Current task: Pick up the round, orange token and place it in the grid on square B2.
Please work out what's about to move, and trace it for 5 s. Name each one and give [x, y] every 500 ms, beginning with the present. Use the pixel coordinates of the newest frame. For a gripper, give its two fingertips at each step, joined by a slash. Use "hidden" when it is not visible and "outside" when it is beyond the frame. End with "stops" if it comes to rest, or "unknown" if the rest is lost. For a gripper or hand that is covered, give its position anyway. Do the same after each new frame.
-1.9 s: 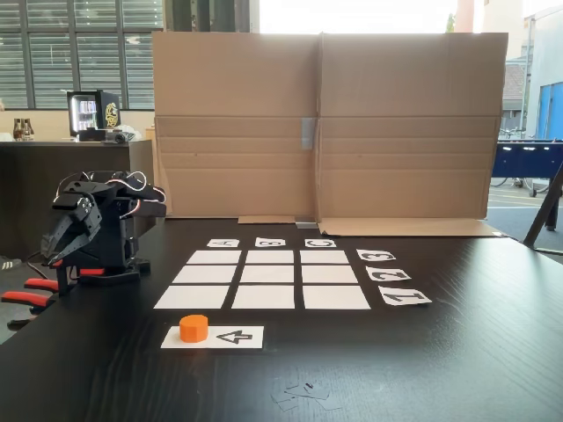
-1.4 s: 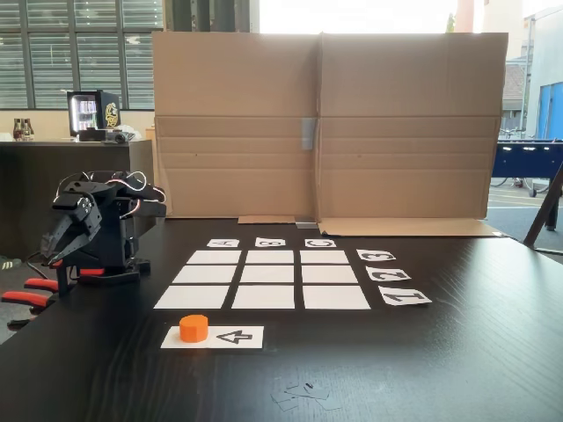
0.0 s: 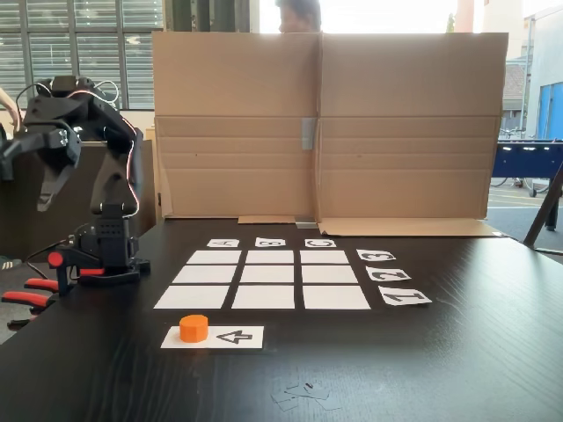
round orange token: [194, 329] [194, 329] [194, 329] [194, 329] [194, 329] [194, 329] [194, 329] [193, 310] [193, 292] [212, 262] [236, 230]
black robot gripper: [41, 209]/[5, 178] [61, 230]/[42, 186] [89, 257]/[88, 195] [125, 293]/[163, 214] [143, 303]/[192, 235] [161, 313]/[221, 256] [179, 324]/[250, 277] [179, 307]/[228, 283] [179, 290]/[207, 290] [200, 263]/[222, 263] [225, 233]/[246, 228]

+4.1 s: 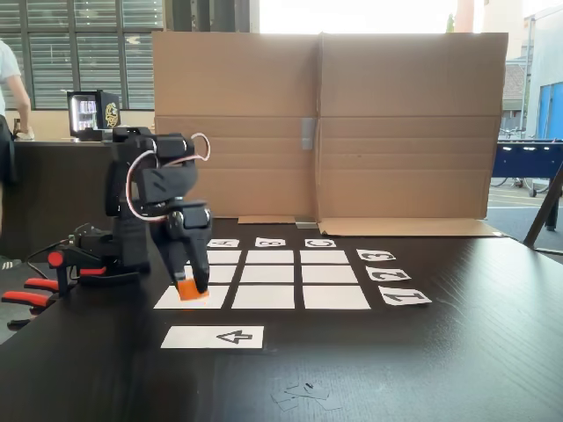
round orange token: [193, 288] [217, 256] [240, 223] [260, 203] [261, 233] [259, 253] [262, 266] [267, 268] stops
black robot gripper: [179, 287]/[202, 291] [205, 257]/[227, 256] [230, 228]/[251, 221] [250, 210]/[271, 200] [252, 238]/[273, 232] [248, 257]/[271, 255] [251, 268]/[274, 268] [257, 271]/[282, 270] [246, 272]/[300, 245] [232, 258]/[272, 191] [133, 255]/[143, 241]

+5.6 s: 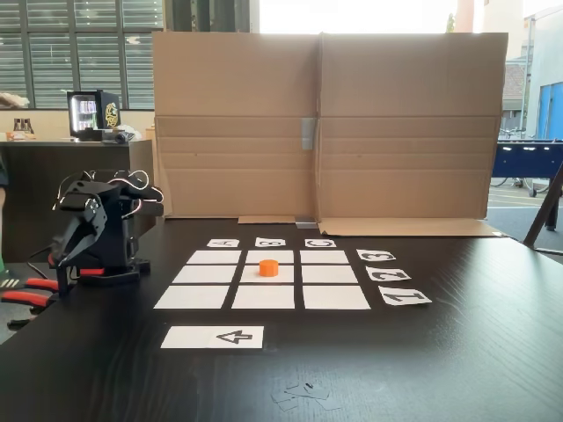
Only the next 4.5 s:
black robot gripper: [55, 265]/[60, 266] [45, 265]/[49, 266] stops

